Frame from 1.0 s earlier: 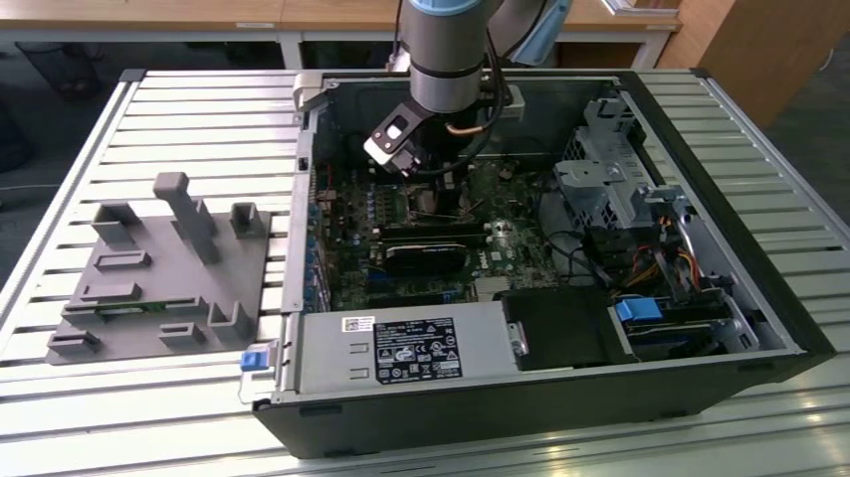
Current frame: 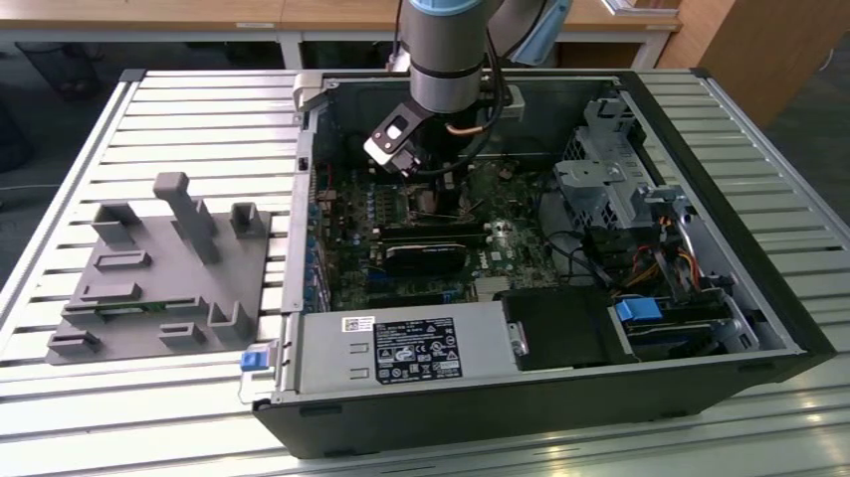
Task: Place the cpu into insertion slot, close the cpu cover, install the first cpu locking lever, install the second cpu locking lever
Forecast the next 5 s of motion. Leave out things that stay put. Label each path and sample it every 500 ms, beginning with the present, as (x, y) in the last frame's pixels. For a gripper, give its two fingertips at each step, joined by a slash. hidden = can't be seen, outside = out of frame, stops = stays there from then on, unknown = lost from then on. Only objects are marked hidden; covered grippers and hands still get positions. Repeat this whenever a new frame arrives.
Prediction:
gripper: (444, 220)/(440, 196) (444, 221)/(440, 194) (444, 221)/(440, 194) (444, 220)/(439, 193) (444, 219)/(439, 192) (444, 219)/(439, 192) (444, 218)/(439, 191) (444, 216)/(440, 189) (444, 212)/(440, 192) (443, 206)/(441, 197) (442, 202)/(442, 201)

